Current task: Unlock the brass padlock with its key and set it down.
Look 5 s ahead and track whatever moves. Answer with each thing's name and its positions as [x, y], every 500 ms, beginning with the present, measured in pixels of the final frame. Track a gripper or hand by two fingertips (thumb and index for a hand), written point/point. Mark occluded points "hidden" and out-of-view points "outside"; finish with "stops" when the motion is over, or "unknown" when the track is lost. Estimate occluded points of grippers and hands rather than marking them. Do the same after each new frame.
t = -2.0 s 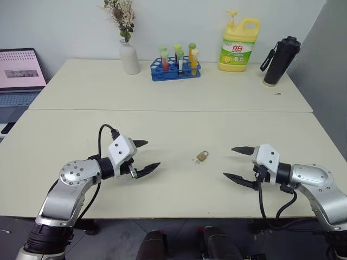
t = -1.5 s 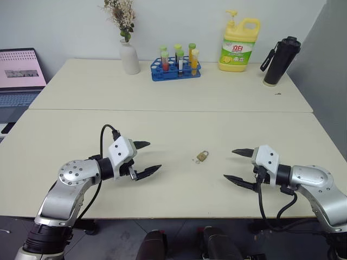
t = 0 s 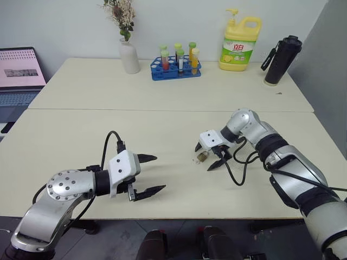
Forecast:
brass padlock: [202, 156] [203, 158] [205, 151] [205, 152] [204, 152] [204, 152] [204, 152] [206, 151] [200, 151] [198, 139] [196, 142]
small metal key: [197, 161] [198, 163] [197, 152] [197, 153] [196, 149] [197, 149] [197, 149] [198, 149] [192, 150] [189, 139] [187, 142]
left gripper: [157, 158]/[166, 185] [159, 156]/[167, 184] [160, 157]/[168, 183] [164, 156]/[170, 183] [165, 155]/[171, 181] [163, 153]/[170, 179] [165, 152]/[171, 178] [165, 148]/[173, 172] [172, 135]/[179, 158] [184, 134]/[189, 158] [184, 131]/[190, 151]
right gripper: [195, 151]/[207, 171] [199, 157]/[204, 164] [201, 149]/[203, 156] [203, 147]/[201, 158] [209, 138]/[201, 157] [209, 144]/[196, 159] [205, 145]/[197, 156] [204, 146]/[200, 154] [196, 145]/[196, 154] [194, 134]/[194, 143] [191, 136]/[192, 146]
human hand: outside outside [22, 111]/[29, 106] outside outside outside outside [18, 93]/[31, 92] [4, 91]/[13, 89] outside outside

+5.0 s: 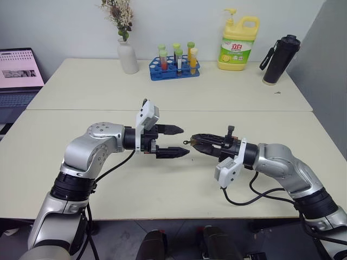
left gripper: [184, 131]/[190, 151] [188, 140]/[189, 143] [189, 141]/[189, 143] [189, 135]/[189, 138] [189, 132]/[189, 140] [187, 131]/[190, 144] [187, 134]/[191, 146] [190, 135]/[194, 143] [192, 136]/[195, 142] [190, 135]/[194, 141] [192, 135]/[197, 142]
right gripper: [191, 136]/[192, 146] [190, 134]/[191, 145] [191, 134]/[192, 145] [191, 131]/[192, 141] [191, 131]/[192, 142] [189, 133]/[190, 144] [188, 134]/[189, 145] [187, 133]/[190, 146] [187, 133]/[190, 146] [203, 125]/[200, 147] [202, 139]/[199, 147]

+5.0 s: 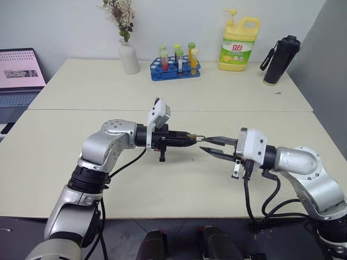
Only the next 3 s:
brass padlock: [196, 138] [197, 142] [196, 145] [197, 149] [194, 151] [194, 161] [195, 163]
left gripper: [192, 135]/[197, 142] [193, 139]/[198, 146] [193, 142]/[198, 149] [194, 145]/[198, 152] [191, 146]/[195, 154] [191, 158]/[196, 163] [194, 159]/[198, 165]
right gripper: [202, 139]/[199, 147] [201, 138]/[201, 143] [201, 142]/[201, 144] [201, 149]/[201, 151] [214, 157]/[214, 159] [211, 152]/[207, 178] [212, 153]/[207, 177]

